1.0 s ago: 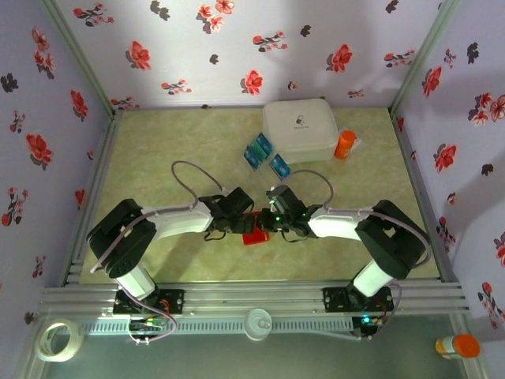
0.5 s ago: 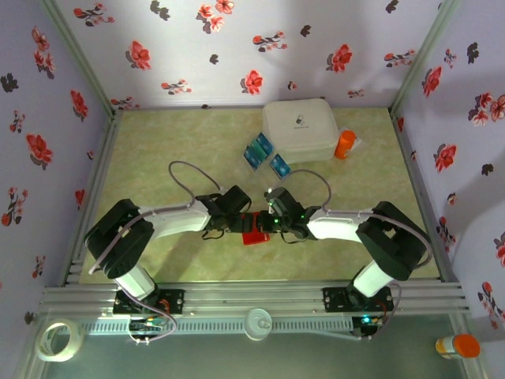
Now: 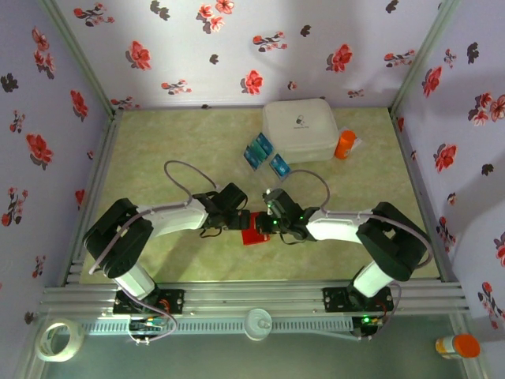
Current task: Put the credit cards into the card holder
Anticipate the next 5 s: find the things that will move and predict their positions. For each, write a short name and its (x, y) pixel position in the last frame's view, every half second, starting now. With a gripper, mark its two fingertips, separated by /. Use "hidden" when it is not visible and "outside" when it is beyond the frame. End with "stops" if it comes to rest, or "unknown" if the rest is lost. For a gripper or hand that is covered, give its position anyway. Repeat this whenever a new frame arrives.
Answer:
robot's left gripper: (216, 221)/(243, 221) (216, 221)/(243, 221) (216, 221)/(243, 221) (216, 222)/(243, 222) (216, 223)/(243, 223) (215, 220)/(243, 220) (204, 200)/(233, 199) (166, 199)/(197, 196) (125, 190)/(157, 183) (129, 188)/(158, 183) (137, 178)/(165, 176)
robot's right gripper: (258, 224)/(258, 224) (257, 226)/(257, 226) (256, 226)/(257, 226) (257, 227)/(257, 227) (255, 228)/(263, 228) (265, 215)/(277, 216) (284, 211)/(306, 217) (324, 205)/(351, 216) (352, 185)/(382, 197) (363, 183)/(390, 196) (346, 175)/(373, 183)

